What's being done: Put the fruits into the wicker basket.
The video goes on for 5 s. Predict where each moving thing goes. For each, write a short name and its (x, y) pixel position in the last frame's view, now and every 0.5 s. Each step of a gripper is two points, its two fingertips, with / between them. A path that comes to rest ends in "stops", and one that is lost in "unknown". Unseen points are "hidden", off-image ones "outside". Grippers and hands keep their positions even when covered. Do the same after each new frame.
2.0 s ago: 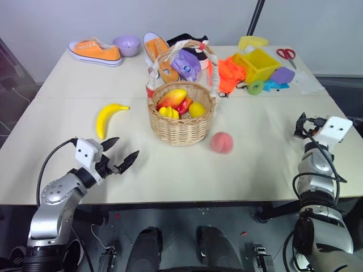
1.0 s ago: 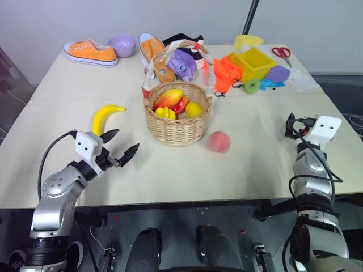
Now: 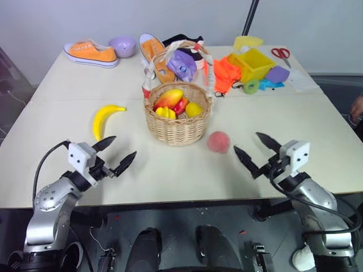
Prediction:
pink peach: (220, 142) (220, 142) (220, 142) (222, 142) (211, 134) (197, 125) (188, 121) stops
left gripper: (116, 137)/(137, 151) (125, 143)/(142, 163) (132, 144)/(149, 165) (133, 144)/(150, 165) (126, 138)/(144, 157) (116, 132)/(138, 147) (108, 130)/(131, 142) (102, 125)/(122, 130) (96, 119)/(113, 119) (96, 128)/(112, 126) (99, 129)/(109, 128)
right gripper: (234, 146)/(256, 133) (219, 143)/(238, 126) (212, 143)/(226, 126) (211, 146)/(223, 132) (201, 135)/(213, 120) (187, 121)/(201, 104) (187, 115)/(201, 96) (192, 134)/(205, 112) (197, 153)/(209, 127) (198, 159)/(211, 132) (200, 155)/(214, 129)

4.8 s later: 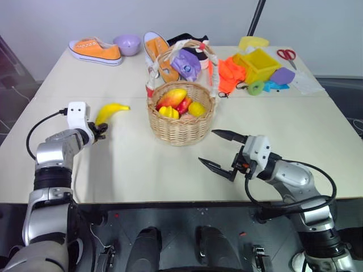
pink peach: (188, 121) (188, 121) (188, 121) (188, 121) (188, 121) (188, 121) (188, 121) (189, 121) (204, 113) (263, 121) (292, 129)
yellow banana: (106, 116) (111, 119) (138, 111) (175, 97) (182, 107) (182, 107) (182, 107) (184, 106) (202, 96) (268, 105) (301, 115)
wicker fruit basket: (180, 105) (180, 105) (180, 105) (180, 105) (180, 105) (180, 105) (180, 105) (181, 105) (200, 95) (266, 104) (299, 113)
left gripper: (98, 128)/(107, 125) (101, 132)/(111, 132) (124, 120)/(136, 122) (157, 99)/(171, 102) (142, 113)/(163, 123) (111, 127)/(133, 140) (106, 127)/(129, 142) (108, 128)/(130, 144) (112, 124)/(133, 143) (149, 119)/(162, 141) (172, 117)/(180, 141)
right gripper: (198, 158)/(212, 130) (203, 152)/(217, 128) (204, 146)/(219, 123) (204, 139)/(220, 117) (207, 131)/(226, 112) (211, 97)/(234, 84) (204, 85)/(227, 74) (207, 84)/(219, 81) (231, 77)/(239, 76) (297, 104)/(307, 98) (331, 125)/(341, 115)

